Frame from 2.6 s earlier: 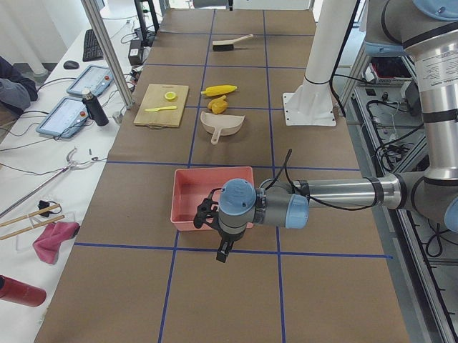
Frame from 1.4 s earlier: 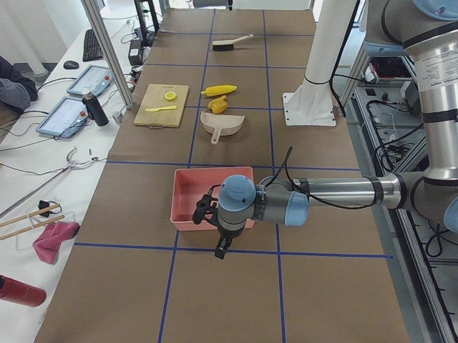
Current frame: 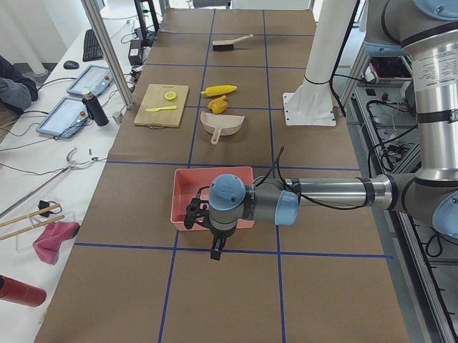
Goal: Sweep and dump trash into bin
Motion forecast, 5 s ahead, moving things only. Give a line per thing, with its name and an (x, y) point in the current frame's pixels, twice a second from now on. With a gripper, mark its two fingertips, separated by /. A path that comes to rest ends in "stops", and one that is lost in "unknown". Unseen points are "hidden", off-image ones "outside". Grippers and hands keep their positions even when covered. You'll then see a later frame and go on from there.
beige hand brush with black bristles: (229, 44) (229, 44) (229, 44) (229, 44) (229, 44) (229, 44) (229, 43) (228, 43) (228, 43) (223, 42) (217, 42)
robot's left gripper: (217, 253)/(225, 228) (214, 250)/(217, 224) (205, 241)/(210, 216) (187, 195)/(199, 176) (186, 163)/(202, 148) (193, 145)/(212, 139) (204, 132)/(223, 129) (204, 125)/(223, 123) (201, 130)/(219, 131) (201, 134)/(219, 135) (203, 137)/(220, 138)
robot's right gripper: (232, 11)/(233, 6) (235, 21)/(237, 16) (243, 33)/(244, 28) (246, 40)/(246, 35) (246, 43)/(246, 36) (244, 46)/(243, 39) (246, 49)/(245, 42) (246, 48)/(246, 45) (246, 47)/(246, 45) (245, 45)/(244, 43) (238, 42)/(238, 40)

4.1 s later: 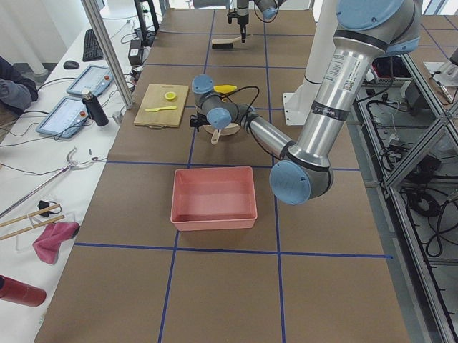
beige hand brush with black bristles: (228, 43) (221, 42) (215, 42) (217, 49) (221, 59) (226, 69) (228, 79) (230, 87) (231, 94) (233, 101) (234, 106)
yellow corn cob: (219, 90) (219, 90) (219, 90) (219, 90) (219, 90) (219, 90) (220, 92) (222, 95) (220, 102) (219, 110) (218, 116)
robot's left gripper: (199, 131)/(217, 132) (202, 135)/(219, 136) (203, 138)/(220, 139) stops
robot's right gripper: (246, 47)/(245, 45) (244, 44)/(244, 42) (236, 43)/(236, 41) (237, 54)/(236, 52) (245, 61)/(244, 58) (246, 70)/(245, 67) (246, 82)/(245, 78) (250, 90)/(249, 87) (249, 99)/(248, 96) (249, 106)/(249, 103) (252, 110)/(251, 108)

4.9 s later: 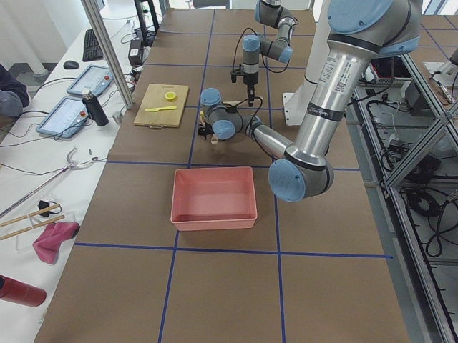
beige hand brush with black bristles: (234, 106) (234, 105) (234, 105) (228, 96) (223, 87) (224, 79) (225, 72) (229, 70) (233, 77) (229, 88) (229, 95)
yellow corn cob: (218, 116) (218, 116) (218, 117) (218, 117) (218, 115) (221, 109) (224, 102) (225, 98) (225, 98) (226, 99) (226, 106)
robot's right gripper: (251, 109)/(251, 107) (252, 112)/(252, 110) (251, 109)/(251, 108) (247, 100)/(247, 99) (240, 91)/(240, 90) (237, 76)/(237, 74) (240, 65)/(239, 63) (251, 74)/(251, 71) (254, 78)/(253, 75) (248, 91)/(247, 88) (246, 100)/(245, 97)

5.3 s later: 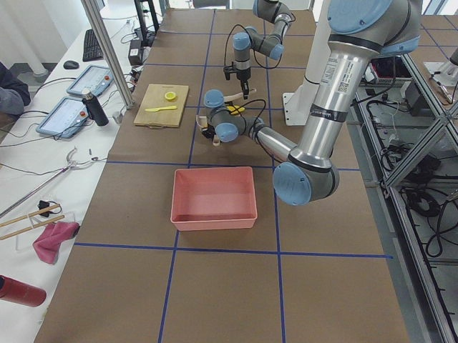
beige hand brush with black bristles: (228, 99) (224, 104) (222, 105) (221, 102) (220, 96) (218, 91) (217, 86) (219, 73) (222, 60) (226, 54) (230, 48)
beige dustpan: (218, 126) (218, 126) (218, 126) (218, 127) (218, 127) (218, 123) (218, 118) (215, 113) (210, 114) (203, 131) (195, 147)
yellow corn cob: (227, 110) (227, 113) (227, 113) (227, 114) (228, 114) (229, 110) (229, 106) (226, 100) (218, 100) (205, 116) (193, 133)
knobbly yellow ginger root: hidden hidden hidden hidden hidden hidden hidden hidden (207, 116) (201, 134) (195, 152)
robot's left gripper: (214, 141)/(220, 141) (214, 142)/(220, 142) (214, 142)/(220, 142) (214, 143)/(220, 143) (214, 143)/(220, 143) (215, 143)/(221, 143) (217, 136)/(223, 136) (216, 131)/(223, 131) (213, 132)/(219, 131) (210, 145)/(216, 142) (213, 168)/(219, 163)
robot's right gripper: (246, 102)/(246, 100) (243, 108)/(242, 106) (241, 108)/(241, 107) (240, 108)/(241, 107) (238, 99)/(239, 99) (236, 89)/(237, 89) (235, 87)/(236, 86) (237, 80)/(237, 79) (245, 56)/(245, 55) (252, 42)/(251, 41) (250, 47)/(250, 45)

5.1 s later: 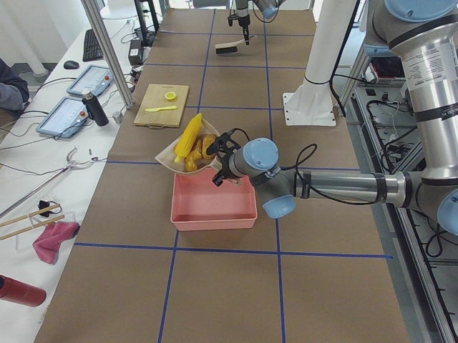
beige dustpan: (192, 152) (202, 176) (211, 200) (210, 206) (204, 205) (208, 205) (212, 204) (207, 168) (204, 140) (208, 133) (212, 126)
yellow corn cob: (189, 137) (198, 161) (209, 183) (208, 189) (201, 188) (200, 191) (199, 195) stops
round orange-brown potato: (209, 146) (219, 169) (230, 191) (228, 194) (220, 189) hidden hidden hidden (227, 187) stops
knobbly yellow ginger root: (193, 157) (204, 180) (215, 200) (213, 203) (206, 200) (208, 205) (210, 210) stops
robot's left gripper: (217, 177)/(223, 171) (237, 209)/(243, 203) (243, 222)/(249, 215) (240, 227)/(247, 220) (227, 217)/(235, 212) (228, 217)/(237, 212) (230, 215)/(240, 211) (208, 183)/(218, 182) (201, 147)/(209, 148) (203, 122)/(210, 124) (202, 115)/(219, 119)
robot's right gripper: (250, 49)/(250, 47) (248, 54)/(248, 52) (247, 57)/(247, 54) (247, 56)/(247, 52) (237, 43)/(237, 37) (229, 21)/(229, 15) (230, 11)/(230, 5) stops

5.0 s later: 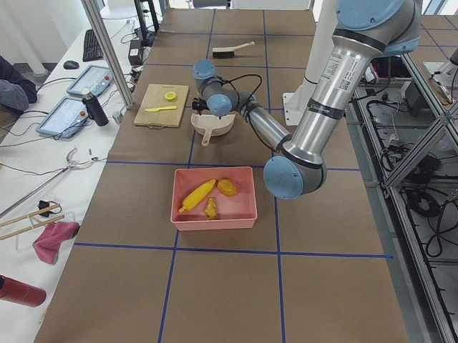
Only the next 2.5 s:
robot's left gripper: (202, 115)/(219, 119) (193, 143)/(213, 141) (196, 209)/(214, 195) (211, 265)/(219, 240) (203, 266)/(206, 239) (202, 259)/(205, 232)

